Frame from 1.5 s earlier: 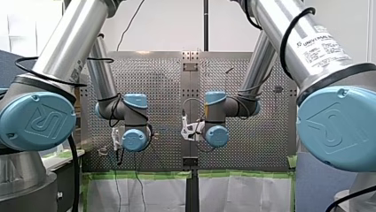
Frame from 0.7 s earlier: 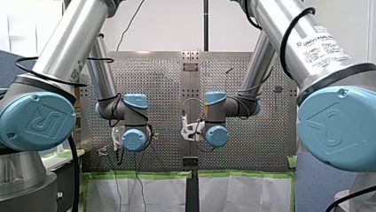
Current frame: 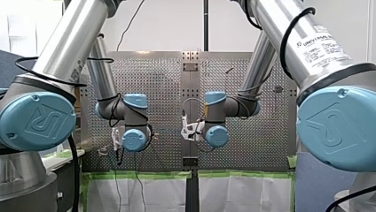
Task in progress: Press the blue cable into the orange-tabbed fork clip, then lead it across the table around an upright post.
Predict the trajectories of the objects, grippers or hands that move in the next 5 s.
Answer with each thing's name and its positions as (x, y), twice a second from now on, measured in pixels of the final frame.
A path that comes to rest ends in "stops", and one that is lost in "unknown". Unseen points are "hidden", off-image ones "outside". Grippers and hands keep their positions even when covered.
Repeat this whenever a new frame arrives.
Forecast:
blue cable: (139, 168) (139, 168) (139, 168) (139, 168) (132, 170) (132, 167) (131, 164) (130, 160) (129, 165) (130, 167) (131, 170)
robot's left gripper: (148, 129) (148, 129) (148, 129) (148, 129) (144, 131) (144, 129) (141, 118) (140, 116) (136, 130) (134, 137) (135, 135)
robot's right gripper: (202, 125) (202, 125) (202, 125) (201, 125) (192, 135) (194, 143) (192, 126) (192, 109) (189, 121) (190, 135) (193, 136)

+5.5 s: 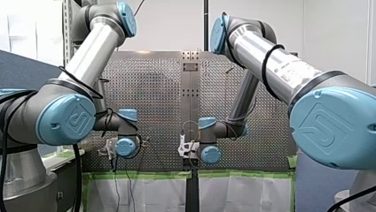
robot's left gripper: (138, 139) (136, 149) (136, 146) (137, 144) (135, 142) (134, 144) (133, 143) (133, 141) (130, 145) (132, 151) (134, 151)
robot's right gripper: (194, 146) (195, 144) (194, 144) (196, 144) (199, 143) (201, 150) (205, 148) (208, 142) stops

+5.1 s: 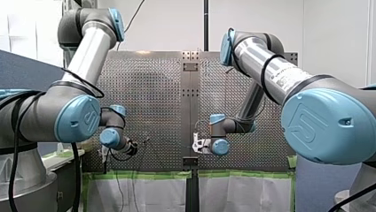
robot's left gripper: (135, 150) (136, 145) (140, 143) (139, 143) (137, 143) (138, 143) (144, 142) (148, 140) (150, 137) (152, 141) (156, 138)

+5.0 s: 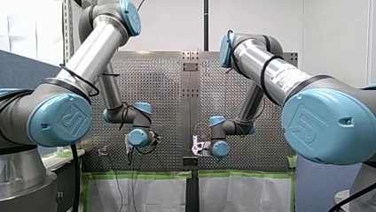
blue cable: (136, 169) (136, 169) (136, 169) (136, 169) (136, 169) (136, 169) (137, 169) (138, 166) (140, 164) (141, 160) (142, 155)
robot's left gripper: (156, 138) (158, 141) (157, 138) (158, 140) (160, 142) (159, 142) (159, 142) (159, 141) (163, 128) (167, 113) (169, 98)
robot's right gripper: (207, 148) (207, 148) (207, 148) (207, 148) (208, 148) (208, 148) (208, 148) (208, 149) (209, 140) (208, 124) (208, 106)

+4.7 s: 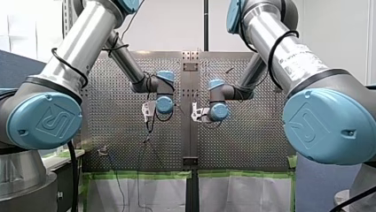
blue cable: (142, 158) (143, 153) (144, 149) (145, 146) (146, 143) (147, 140) stops
robot's left gripper: (168, 108) (169, 91) (169, 77) (170, 69) (176, 59) (181, 54) (189, 55) (197, 57) (204, 55) (204, 57) (203, 62)
robot's right gripper: (208, 117) (208, 99) (209, 79) (213, 57) (222, 51) (231, 52) (241, 49) (252, 50) stops

